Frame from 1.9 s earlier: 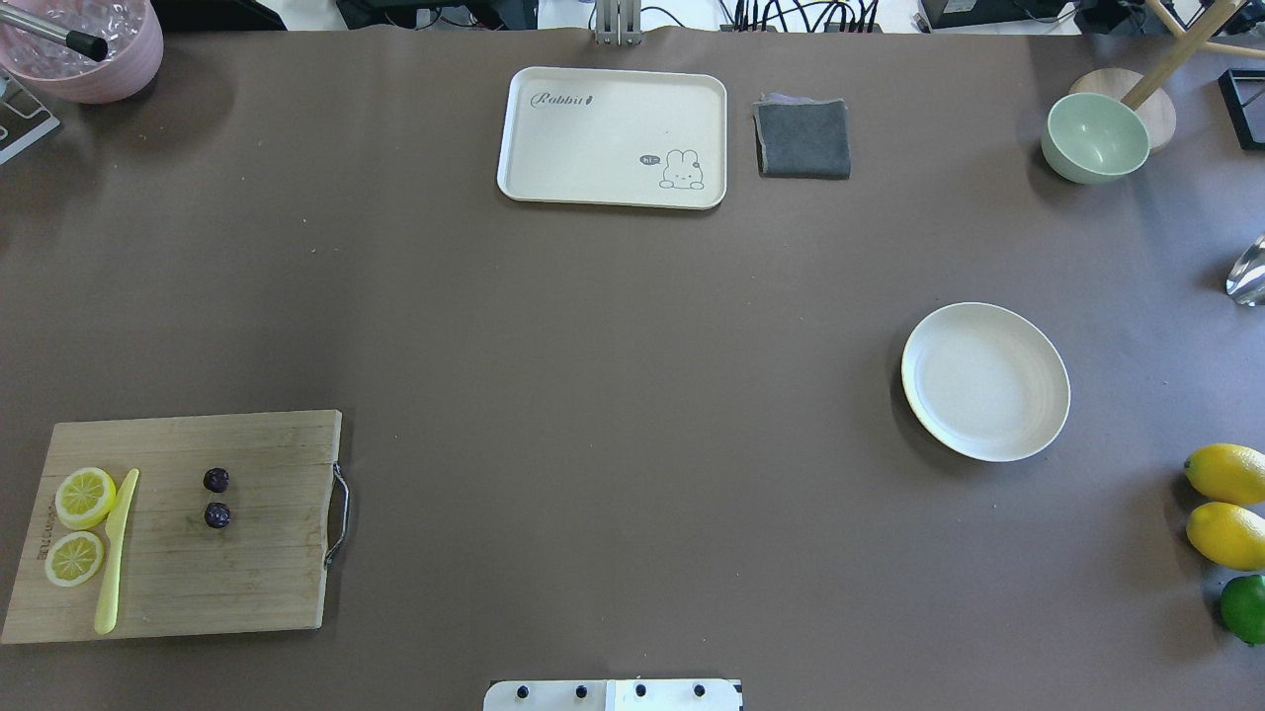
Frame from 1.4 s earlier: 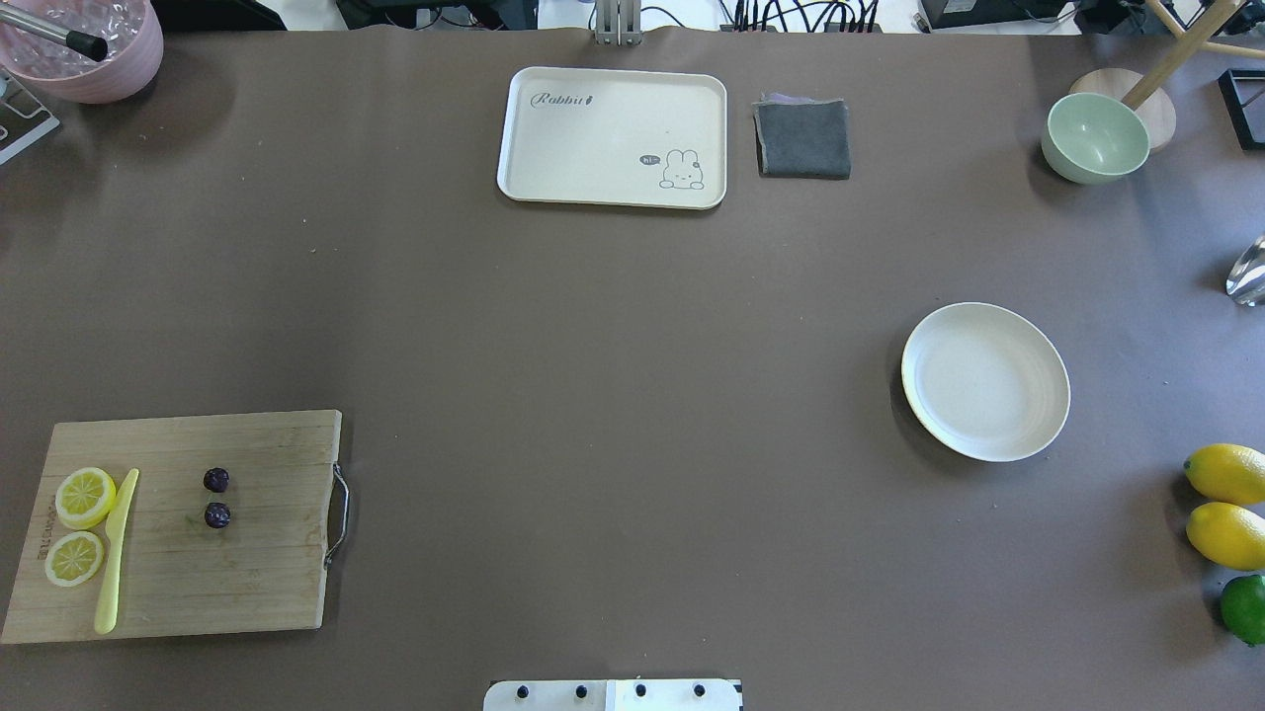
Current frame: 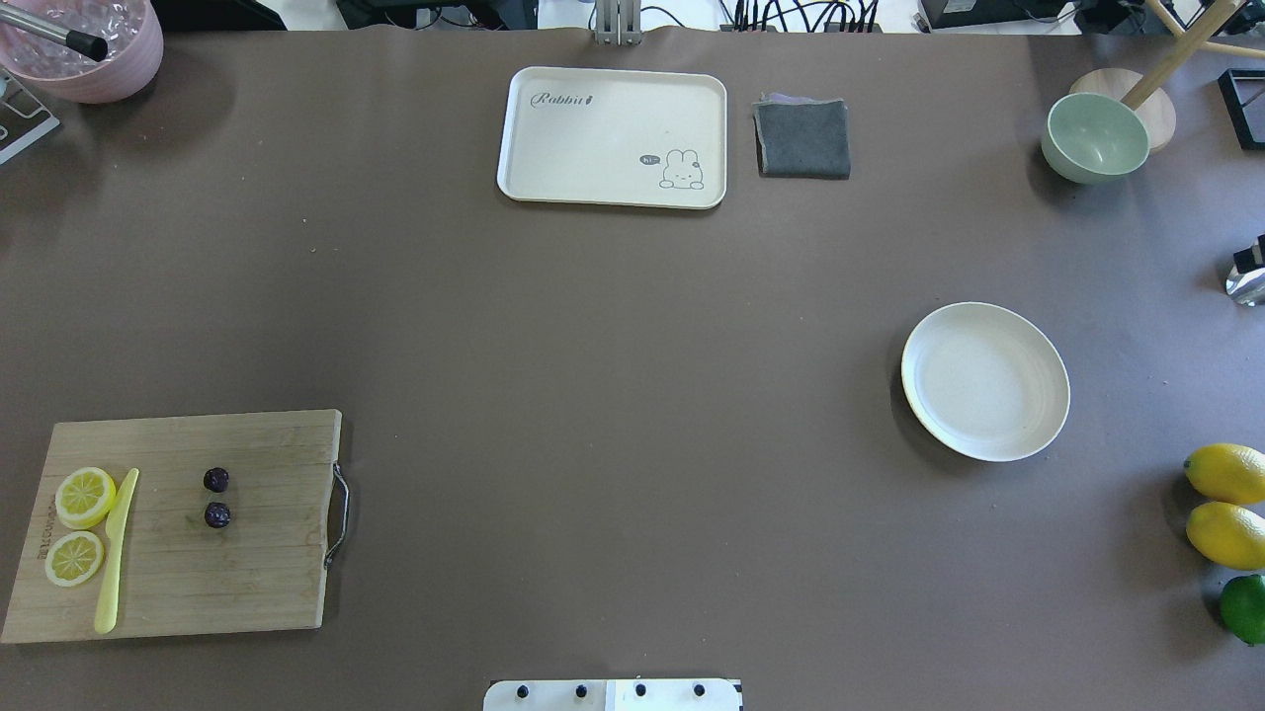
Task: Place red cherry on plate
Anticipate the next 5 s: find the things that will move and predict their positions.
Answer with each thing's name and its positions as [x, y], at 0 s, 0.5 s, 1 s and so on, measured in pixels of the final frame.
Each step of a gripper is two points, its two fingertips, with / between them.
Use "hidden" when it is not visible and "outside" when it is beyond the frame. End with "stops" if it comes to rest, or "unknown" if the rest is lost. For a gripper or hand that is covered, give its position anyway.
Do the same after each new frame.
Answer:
round white plate: [986, 381] [986, 381] [986, 381] [985, 386] [982, 395] [979, 403] [867, 385] [730, 362] [585, 416] [559, 427] [559, 427]
robot's right gripper: [1233, 261]/outside [1099, 301]/[1171, 300] [1031, 350]/[1093, 350] [1028, 373]/[1078, 373] [1050, 395]/[1070, 394] [1055, 393]/[1059, 392] [996, 369]/[1000, 369] [777, 377]/[780, 378] [657, 437]/[661, 438] [625, 425]/[650, 434] [704, 311]/[782, 338]

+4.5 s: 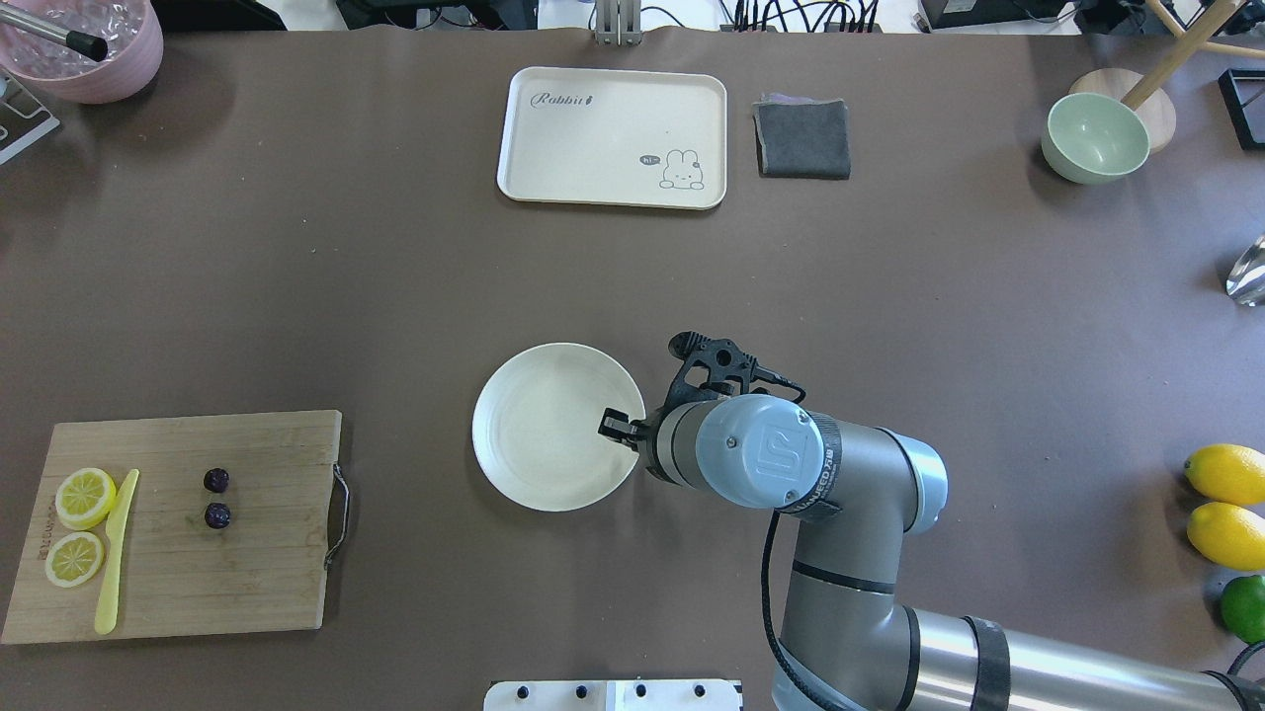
pair of dark red cherries: [215, 498] [215, 498] [215, 498] [215, 498] [215, 498] [215, 498] [212, 498] [240, 485] [372, 441] [514, 393] [544, 410]
robot's left gripper: outside outside [58, 302]/[124, 304] [146, 408]/[211, 416] [198, 459]/[251, 471] [204, 473]/[241, 481] [213, 476]/[232, 480] [242, 462]/[251, 464] [365, 411]/[373, 413] [510, 368]/[518, 368] [525, 378]/[563, 378]
robot's right gripper: [625, 425]/[650, 434] [704, 311]/[782, 338] [907, 221]/[993, 237] [1148, 189]/[1239, 182] outside outside outside outside outside outside outside

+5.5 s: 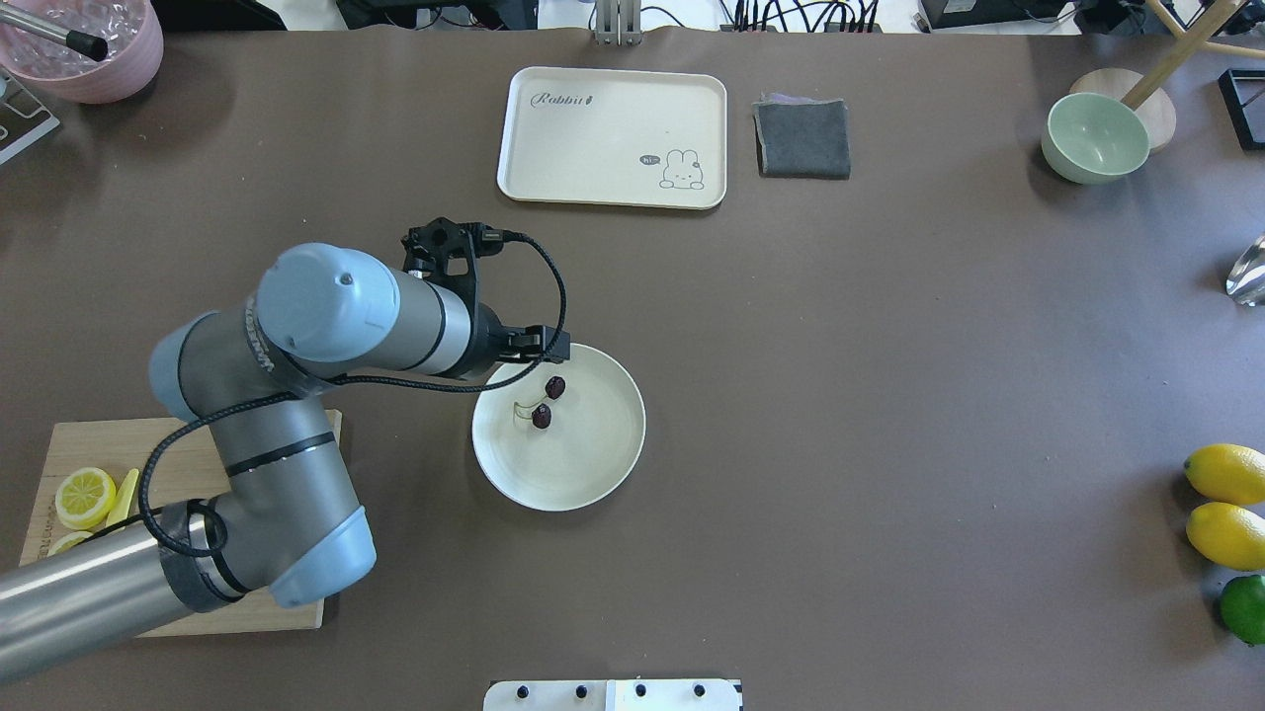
robot's left gripper: [487, 354]/[559, 352] [316, 250]/[398, 260] outside/[83, 206] outside outside outside outside stops

